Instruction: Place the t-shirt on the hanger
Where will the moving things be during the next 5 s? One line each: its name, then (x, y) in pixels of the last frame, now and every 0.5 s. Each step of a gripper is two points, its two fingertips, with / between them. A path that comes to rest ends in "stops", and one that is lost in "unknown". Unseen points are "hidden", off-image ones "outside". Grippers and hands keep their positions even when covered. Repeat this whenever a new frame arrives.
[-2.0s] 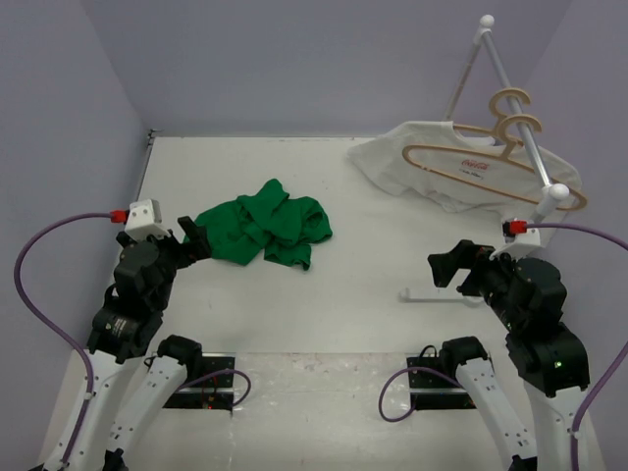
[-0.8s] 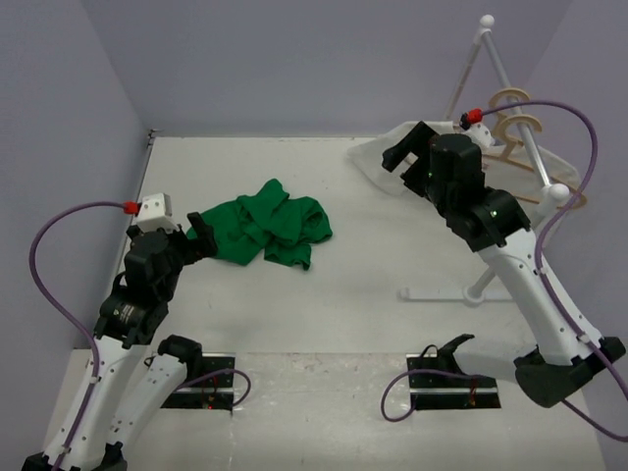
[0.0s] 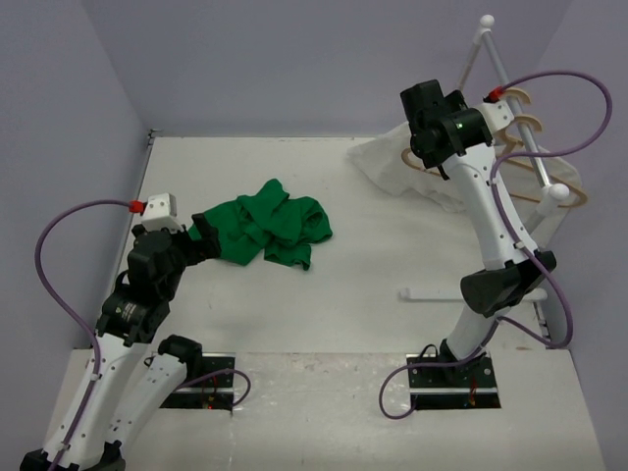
beige plastic hanger: (496, 167) (495, 168) (498, 171) (495, 164) (495, 160) (478, 171) (440, 208) (378, 235) (340, 263) (365, 247) (388, 234)
robot's left gripper: (177, 235)/(215, 229) (178, 235)/(216, 229) (178, 235)/(216, 229) (178, 235)/(216, 229) (178, 235)/(216, 229) (178, 235)/(216, 229) (179, 235)/(217, 229) (191, 238)/(227, 232) (243, 253)/(272, 247) (273, 228)/(300, 232) (276, 233)/(276, 233)
robot's right gripper: (437, 127)/(456, 162) (447, 141)/(460, 166) (451, 161)/(457, 174) (461, 173)/(461, 174) (462, 172)/(463, 173) (454, 171)/(454, 172) (430, 214)/(431, 214) (379, 261)/(380, 261) (359, 287)/(360, 286) (390, 261)/(391, 261) (392, 266)/(393, 266)

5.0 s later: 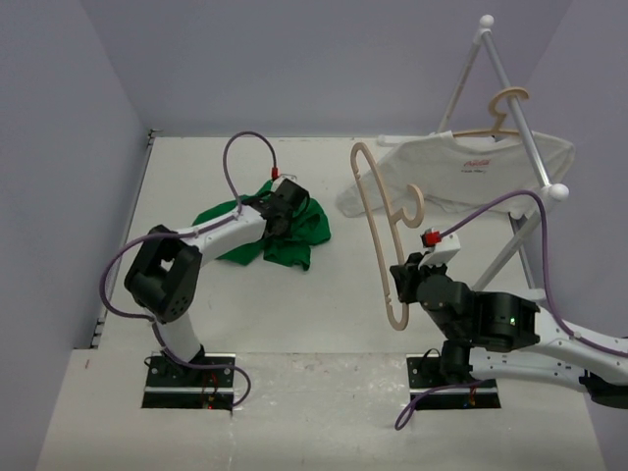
green t-shirt: (265, 226) (261, 228) (257, 231) (256, 231) (256, 231) (255, 231) (255, 230) (252, 230) stops
beige plastic hanger: (388, 234) (379, 242) (371, 250) (367, 253) (363, 257) (359, 259) (357, 261) (339, 264) (322, 268) (313, 258) (310, 255)
robot's left gripper: (274, 231)/(274, 231) (228, 232)/(228, 232) (226, 220)/(226, 220) (219, 188)/(248, 181) (224, 235)/(240, 229) (230, 227)/(240, 223) (229, 215)/(238, 212) (232, 212)/(232, 212) (237, 189)/(237, 189) (244, 196)/(244, 196) (246, 198)/(246, 198)
robot's right gripper: (392, 266)/(393, 266) (388, 272)/(389, 272) (380, 280)/(381, 280) (380, 283)/(380, 282) (375, 284)/(375, 283) (371, 285)/(372, 285) (370, 285)/(371, 284) (365, 284)/(366, 284) (344, 291)/(345, 290) (336, 281)/(337, 280) (331, 277)/(332, 276)

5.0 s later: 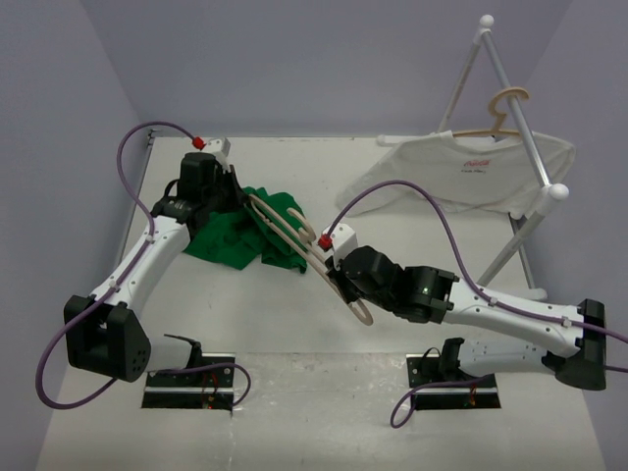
green t-shirt: (247, 230) (245, 227) (252, 209) (271, 210) (265, 219) (256, 203) (273, 208) (271, 211) (270, 204) (286, 214) (292, 212)
beige plastic hanger: (310, 255) (304, 240) (301, 209) (301, 224) (293, 219) (289, 197) (305, 204) (296, 199) (294, 184) (315, 198) (335, 209)
robot's left gripper: (246, 198)/(246, 198) (249, 192)/(249, 191) (248, 176)/(248, 176) (261, 175)/(261, 175) (272, 179)/(272, 179) (281, 173)/(281, 173) (275, 165)/(275, 165) (291, 175)/(291, 175) (306, 192)/(306, 192) (262, 152)/(302, 174) (272, 154)/(296, 201)
robot's right gripper: (331, 277)/(332, 276) (323, 256)/(323, 255) (325, 220)/(326, 220) (317, 247)/(317, 247) (308, 247)/(309, 247) (307, 220)/(308, 220) (317, 231)/(318, 231) (312, 223)/(313, 222) (314, 211)/(315, 210) (324, 219)/(325, 219) (356, 230)/(356, 229)

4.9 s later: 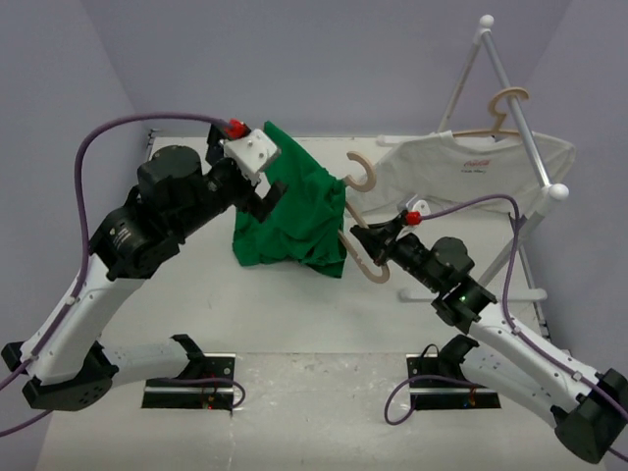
green t-shirt: (291, 206) (294, 237) (297, 256) (300, 261) (295, 249) (290, 236) (292, 239) (294, 242) (304, 238) (320, 230) (332, 224)
beige plastic hanger: (334, 201) (339, 238) (329, 248) (330, 248) (315, 226) (299, 204) (314, 213) (318, 216) (318, 213) (317, 209) (318, 206)
robot's left gripper: (253, 146)/(288, 184) (320, 185)/(321, 231) (311, 208)/(311, 243) (309, 229)/(309, 236) (308, 232)/(308, 234) (283, 205)/(284, 207) (300, 214)/(301, 216) (302, 215)/(303, 217) (284, 215)/(285, 217) (283, 210)/(284, 212) (307, 205)/(308, 207)
robot's right gripper: (351, 228)/(352, 227) (359, 251)/(359, 250) (361, 264)/(361, 263) (364, 259)/(365, 258) (363, 254)/(366, 244) (377, 232)/(400, 222) (356, 214)/(370, 220) (346, 242)/(349, 243) (392, 203)/(392, 203) (406, 175)/(406, 175) (373, 177)/(373, 177)

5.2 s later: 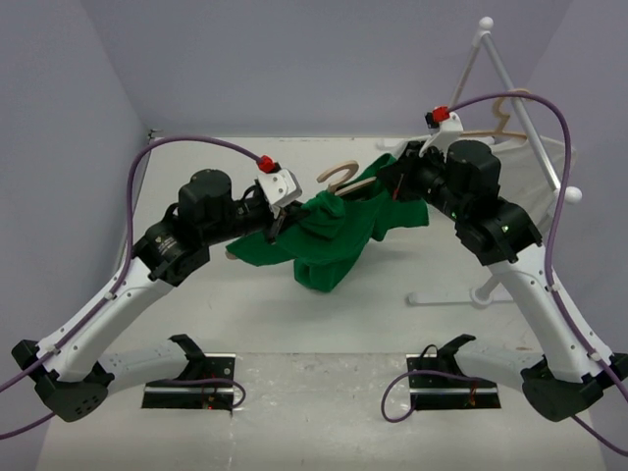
green t-shirt: (334, 223) (335, 228) (332, 229) (329, 230) (343, 249) (359, 271) (362, 262) (364, 254) (360, 251) (355, 255) (351, 264)
beige plastic hanger: (320, 206) (325, 215) (327, 210) (329, 204) (338, 225) (348, 248) (356, 242) (363, 236) (365, 234) (361, 237) (351, 241)
robot's left gripper: (309, 209)/(310, 211) (311, 224)/(311, 225) (305, 207)/(306, 209) (307, 205)/(308, 206) (322, 241)/(322, 242) (330, 224)/(325, 248) (247, 174)/(280, 190) (258, 179)/(284, 187) (267, 174)/(267, 174) (219, 169)/(219, 169) (243, 145)/(268, 166)
robot's right gripper: (378, 171)/(378, 171) (380, 164)/(380, 164) (349, 213)/(352, 210) (370, 204)/(388, 188) (352, 223)/(358, 199) (358, 223)/(358, 222) (382, 191)/(382, 191) (390, 188)/(391, 188) (392, 193)/(392, 192) (396, 205)/(396, 205) (376, 202)/(377, 202)

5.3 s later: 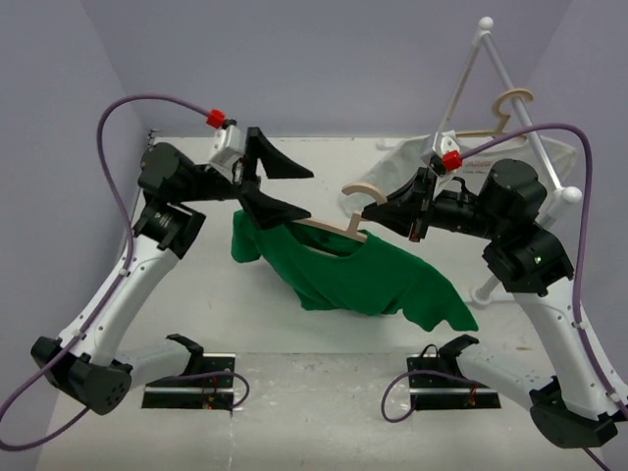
green t-shirt: (349, 269) (337, 266) (338, 265) (318, 253) (297, 242) (300, 238) (305, 236) (307, 249) (321, 254) (328, 258) (328, 259)
beige plastic hanger: (345, 243) (335, 242) (332, 239) (311, 221) (291, 205) (293, 197) (296, 195) (306, 213) (326, 219) (335, 224) (334, 226)
robot's left gripper: (313, 175)/(310, 212) (345, 206)/(340, 221) (349, 215)/(349, 215) (312, 180)/(312, 181) (297, 180)/(297, 181) (296, 166)/(296, 166) (297, 162)/(297, 162) (313, 185)/(313, 186) (348, 200)/(348, 200) (352, 199)/(351, 200) (352, 205)/(352, 206)
robot's right gripper: (364, 210)/(364, 209) (350, 210)/(350, 210) (347, 206)/(347, 205) (385, 237)/(413, 212) (396, 227)/(413, 219) (421, 222)/(421, 222) (421, 226)/(421, 226) (440, 215)/(480, 207) (371, 261)/(393, 231) (386, 258)/(394, 247) (382, 254)/(383, 252)

